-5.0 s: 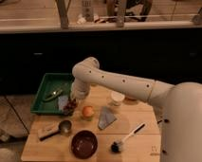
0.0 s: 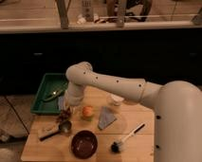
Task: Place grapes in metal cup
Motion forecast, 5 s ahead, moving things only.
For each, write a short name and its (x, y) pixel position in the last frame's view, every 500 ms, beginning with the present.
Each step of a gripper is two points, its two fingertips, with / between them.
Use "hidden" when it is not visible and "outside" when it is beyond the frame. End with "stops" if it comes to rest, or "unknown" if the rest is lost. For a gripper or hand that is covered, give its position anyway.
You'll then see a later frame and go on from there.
bunch of purple grapes: (64, 116) (65, 116) (65, 115) (66, 115) (66, 115) (66, 115) (67, 115) (67, 116) (64, 119) (62, 122) (59, 126)
robot gripper: (66, 110)/(71, 113) (67, 110)/(72, 113) (67, 110)/(72, 113) (68, 110)/(73, 113) (68, 110)/(73, 113) (69, 110)/(74, 113) (69, 109)/(75, 112) (69, 111)/(74, 113) (67, 113)/(72, 116) (64, 117)/(70, 120) (62, 120)/(68, 124)

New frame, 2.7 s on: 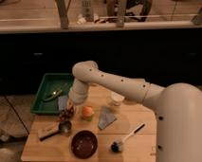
bunch of purple grapes: (67, 115) (68, 115) (66, 117) (63, 120) (61, 124) (59, 126) (60, 127) (61, 127) stops
robot gripper: (69, 110)/(74, 113) (70, 109)/(75, 112) (68, 111)/(74, 114) (66, 115)/(71, 118) (63, 118)/(69, 122) (62, 120)/(68, 124) (60, 120)/(69, 125) (56, 116)/(73, 127) (55, 113)/(74, 127) (56, 112)/(76, 126) (56, 112)/(76, 126)

